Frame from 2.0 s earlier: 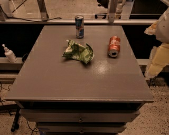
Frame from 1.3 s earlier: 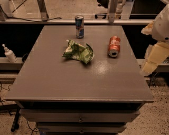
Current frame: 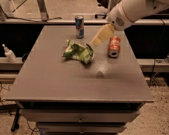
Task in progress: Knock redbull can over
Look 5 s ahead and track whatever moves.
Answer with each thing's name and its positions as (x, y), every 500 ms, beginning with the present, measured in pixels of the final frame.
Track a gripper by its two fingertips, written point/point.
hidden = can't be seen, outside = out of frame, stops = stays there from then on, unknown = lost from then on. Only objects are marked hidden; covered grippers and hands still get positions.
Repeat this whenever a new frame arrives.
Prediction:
blue and silver Red Bull can: (80, 27) (80, 27) (80, 27) (80, 27) (80, 27) (80, 27) (80, 27) (80, 25) (79, 22) (79, 17) (83, 16)
robot gripper with yellow fingers: (92, 45)/(107, 19) (91, 46)/(107, 20) (87, 44)/(105, 22) (80, 38)/(98, 21) (73, 33)/(90, 21) (70, 32)/(85, 21) (69, 30)/(83, 21) (72, 26)/(78, 22) (71, 23)/(78, 18) (70, 20)/(77, 14) (74, 20)/(80, 13)

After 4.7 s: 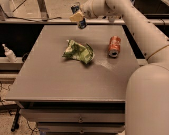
blue and silver Red Bull can: (79, 16) (85, 16) (91, 22) (97, 32) (102, 41) (105, 52) (104, 60) (101, 64) (98, 62) (96, 68) (95, 71)
robot gripper with yellow fingers: (71, 19)/(77, 13) (76, 21)/(82, 13) (82, 29)/(88, 19) (88, 40)/(93, 28) (93, 50)/(97, 38) (96, 61)/(100, 49) (95, 70)/(98, 57) (93, 74)/(96, 61) (91, 72)/(94, 59) (91, 79)/(93, 49) (91, 81)/(92, 46)

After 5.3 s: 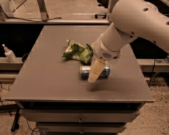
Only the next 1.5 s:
robot gripper with yellow fingers: (91, 81)/(93, 45) (98, 74)/(105, 40) (109, 62)/(123, 31) (120, 48)/(138, 16)

